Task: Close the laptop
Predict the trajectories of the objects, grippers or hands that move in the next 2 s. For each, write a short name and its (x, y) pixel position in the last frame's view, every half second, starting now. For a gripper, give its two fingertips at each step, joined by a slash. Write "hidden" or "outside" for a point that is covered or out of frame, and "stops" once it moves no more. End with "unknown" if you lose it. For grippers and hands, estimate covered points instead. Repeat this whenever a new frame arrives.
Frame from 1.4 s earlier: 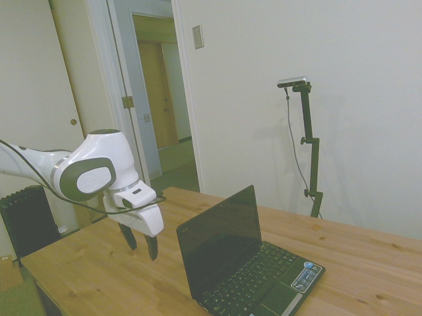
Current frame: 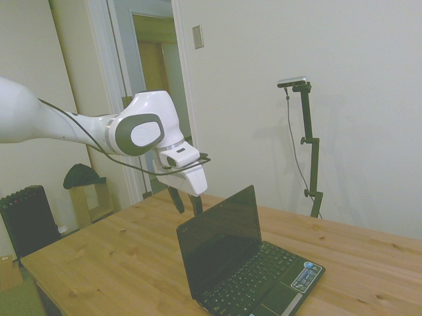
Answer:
black laptop: (245, 265) (246, 265) (246, 265) (247, 265) (259, 280)
gripper: (199, 218)/(183, 210) (201, 221)/(185, 212) (197, 220)/(189, 215) (204, 224)/(203, 223) (246, 263)/(246, 263)

